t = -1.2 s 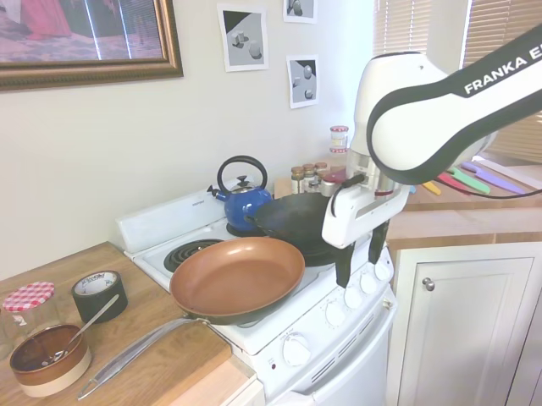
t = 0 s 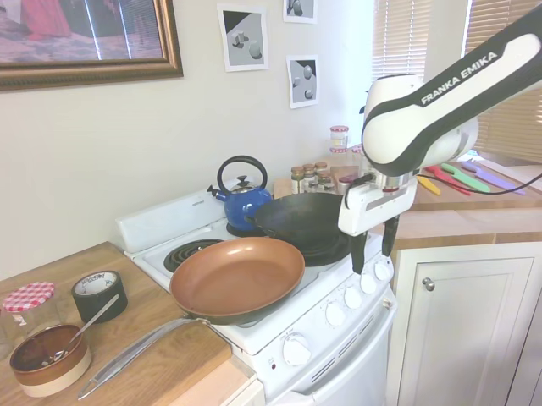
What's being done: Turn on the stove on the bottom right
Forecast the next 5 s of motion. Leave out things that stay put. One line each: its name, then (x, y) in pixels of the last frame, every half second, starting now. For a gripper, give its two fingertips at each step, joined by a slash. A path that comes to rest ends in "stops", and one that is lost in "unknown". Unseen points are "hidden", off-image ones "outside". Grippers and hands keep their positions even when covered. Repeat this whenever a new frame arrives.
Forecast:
gripper: (383, 255)/(360, 269) (390, 253)/(370, 267) (392, 252)/(375, 265) (385, 254)/(377, 261) (381, 258)/(380, 259) (386, 261)/(386, 261) (391, 262)/(391, 262) (389, 264)/(389, 264) (384, 262)/(384, 262) stops

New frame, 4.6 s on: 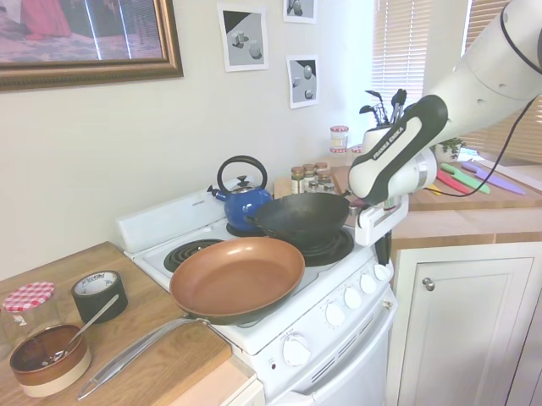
gripper: (383, 263)/(383, 263) (380, 266)/(380, 266) (380, 273)/(380, 273) (383, 281)/(383, 281) (383, 282)/(383, 282) (384, 281)/(384, 281) (385, 287)/(385, 287) (385, 291)/(385, 291) (392, 280)/(392, 280) (402, 287)/(402, 287) (411, 287)/(407, 293)

